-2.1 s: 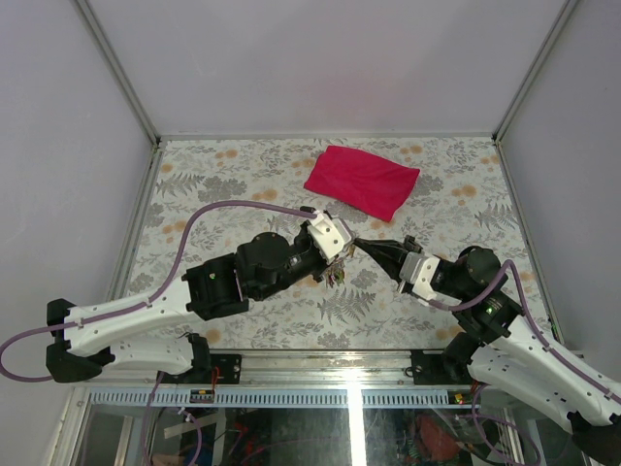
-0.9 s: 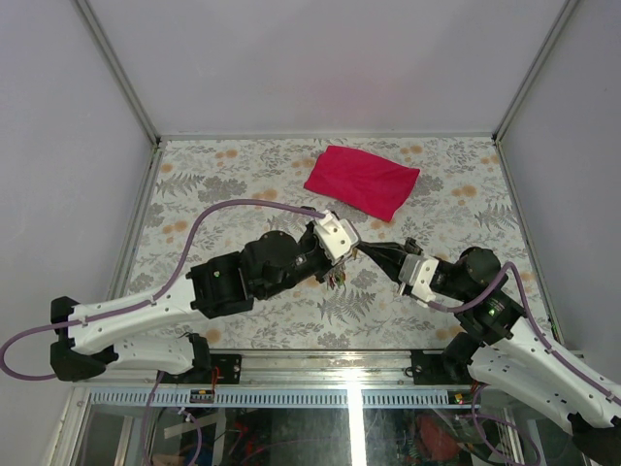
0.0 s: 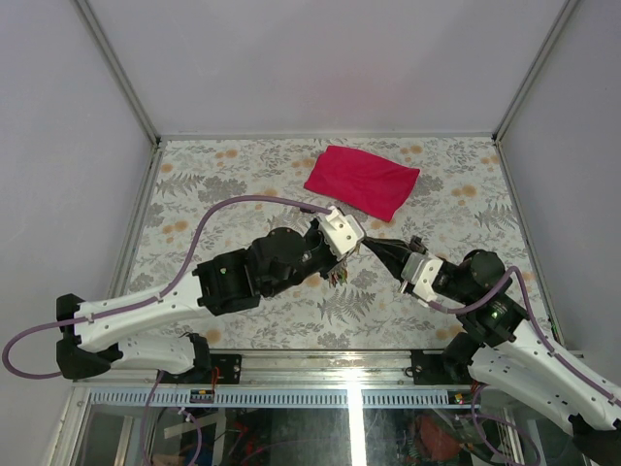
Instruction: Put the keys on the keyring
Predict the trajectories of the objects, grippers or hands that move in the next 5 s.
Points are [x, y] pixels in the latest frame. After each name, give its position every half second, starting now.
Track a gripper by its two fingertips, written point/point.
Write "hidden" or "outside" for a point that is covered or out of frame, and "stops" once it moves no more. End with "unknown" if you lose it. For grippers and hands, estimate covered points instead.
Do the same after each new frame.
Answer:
large metal keyring with tagged keys: [343, 255] [343, 255] [344, 255] [344, 255] [344, 255] [346, 256] [347, 260] [349, 271] [344, 278] [341, 285] [343, 282]
key with yellow tag: [358, 249] [359, 248] [360, 247] [360, 246] [361, 244] [365, 242] [367, 243] [369, 250] [365, 262] [357, 269] [356, 264]
robot's left gripper: [354, 238]/[355, 240] [355, 238]/[356, 240] [356, 238]/[357, 240] [357, 239]/[359, 241] [359, 239]/[360, 241] [360, 239]/[362, 242] [363, 241]/[364, 244] [366, 253]/[367, 255] [363, 263]/[364, 265] [356, 265]/[357, 267] [352, 263]/[354, 264]
robot's right gripper: [360, 236]/[360, 236] [362, 233]/[362, 233] [362, 233]/[362, 233] [363, 232]/[363, 232] [365, 230]/[365, 230] [369, 228]/[369, 228] [371, 228]/[371, 228] [369, 232]/[369, 232] [375, 247]/[379, 239] [388, 258]/[396, 243] [370, 273]/[382, 258]

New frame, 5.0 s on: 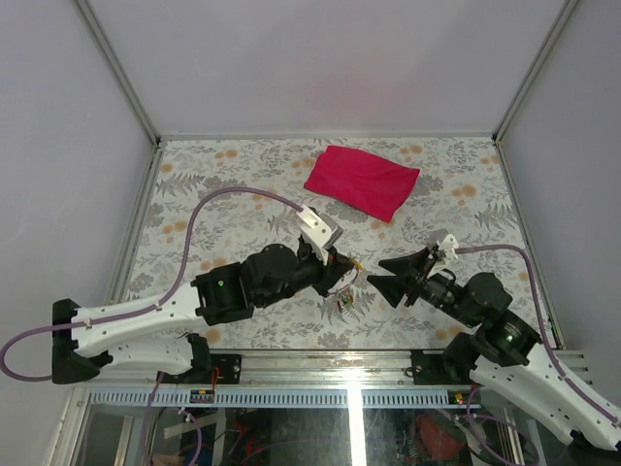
large metal keyring with tagged keys: [343, 282] [344, 272] [344, 272] [351, 273] [360, 263] [364, 264] [360, 271] [359, 273] [357, 271] [348, 258] [346, 264]
key with yellow tag: [356, 264] [355, 252] [356, 251] [364, 260] [376, 255] [380, 256] [365, 265] [363, 266] [360, 269] [335, 282] [338, 287]
robot's left gripper: [351, 261]/[353, 263] [350, 250]/[351, 252] [351, 250]/[353, 251] [339, 249]/[343, 250] [324, 240]/[333, 243] [330, 241]/[344, 263] [341, 249]/[353, 280] [354, 264]/[357, 275] [354, 267]/[355, 269] [341, 251]/[342, 252] [342, 264]/[343, 265]
robot's right gripper: [367, 275]/[379, 261] [352, 272]/[361, 261] [351, 262]/[356, 255] [360, 263]/[360, 263] [373, 253]/[373, 253] [379, 253]/[379, 252] [376, 259]/[376, 258] [374, 260]/[374, 260] [375, 263]/[378, 255] [386, 256]/[410, 229] [388, 243]/[418, 231]

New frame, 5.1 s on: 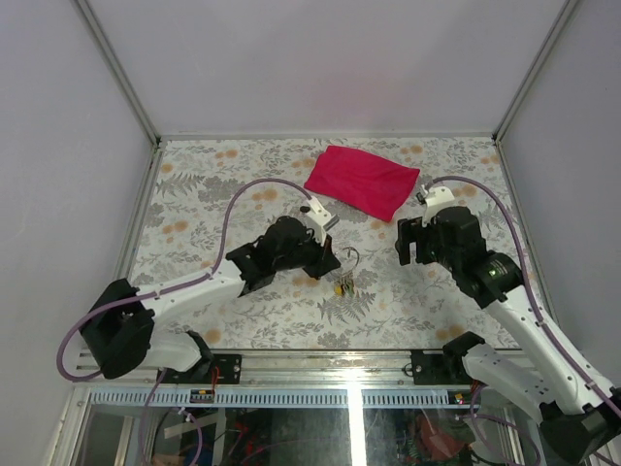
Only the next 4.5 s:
large metal keyring with tagged keys: [345, 266] [328, 254] [324, 256] [320, 257] stops
key with yellow tag: [339, 288] [318, 281] [316, 282] stops
robot's left gripper: [339, 261]/[340, 262] [317, 245]/[318, 245] [300, 241]/[309, 243] [253, 228]/[276, 228] [220, 237]/[255, 236] [216, 248]/[252, 248] [215, 248]/[250, 247] [212, 249]/[248, 247] [212, 251]/[247, 248] [203, 249]/[239, 245]
robot's right gripper: [396, 245]/[426, 237] [394, 253]/[426, 248] [403, 258]/[435, 250] [420, 252]/[456, 246] [432, 250]/[471, 246] [433, 254]/[471, 251] [431, 256]/[468, 252] [430, 256]/[467, 252] [430, 256]/[468, 252] [437, 258]/[475, 255]

